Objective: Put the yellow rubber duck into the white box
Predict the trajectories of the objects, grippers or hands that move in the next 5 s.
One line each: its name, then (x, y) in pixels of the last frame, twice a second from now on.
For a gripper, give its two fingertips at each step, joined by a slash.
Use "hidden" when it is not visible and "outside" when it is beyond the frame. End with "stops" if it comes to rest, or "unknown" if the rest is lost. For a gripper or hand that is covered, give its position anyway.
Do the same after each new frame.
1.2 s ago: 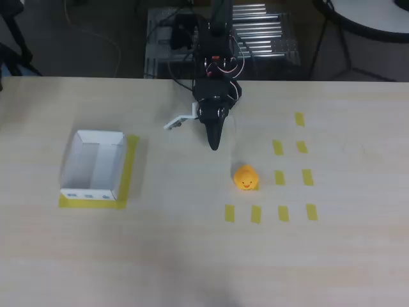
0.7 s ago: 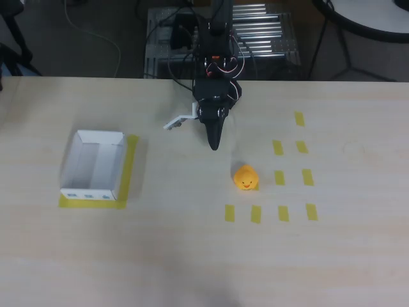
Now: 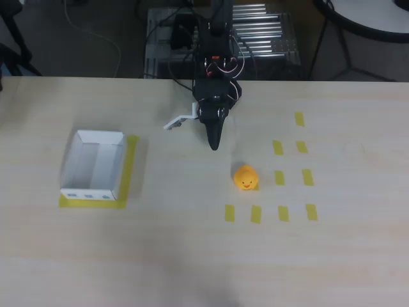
yellow rubber duck: (246, 177) (246, 177) (246, 177) (246, 177) (245, 177) (243, 175) (207, 163) (121, 139) (75, 133) (84, 155) (82, 175)
gripper: (216, 151)/(216, 151) (216, 151)/(216, 151) (216, 151)/(216, 151) (218, 148)/(232, 167) (238, 159)/(263, 187) (238, 168)/(259, 192) (239, 171)/(244, 177) (140, 149)/(137, 152) (73, 139)/(69, 141) (96, 154)/(92, 160) (97, 157)/(92, 165)

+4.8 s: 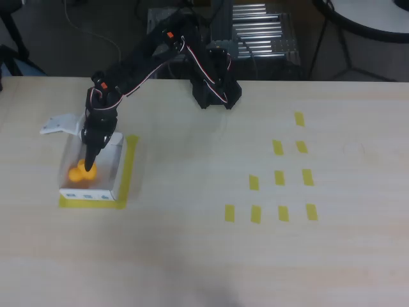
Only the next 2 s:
yellow rubber duck: (82, 171) (81, 180) stops
gripper: (95, 157)/(88, 169) (101, 127)/(100, 127) (211, 132)/(211, 132) (213, 148)/(213, 148) (213, 148)/(213, 148)

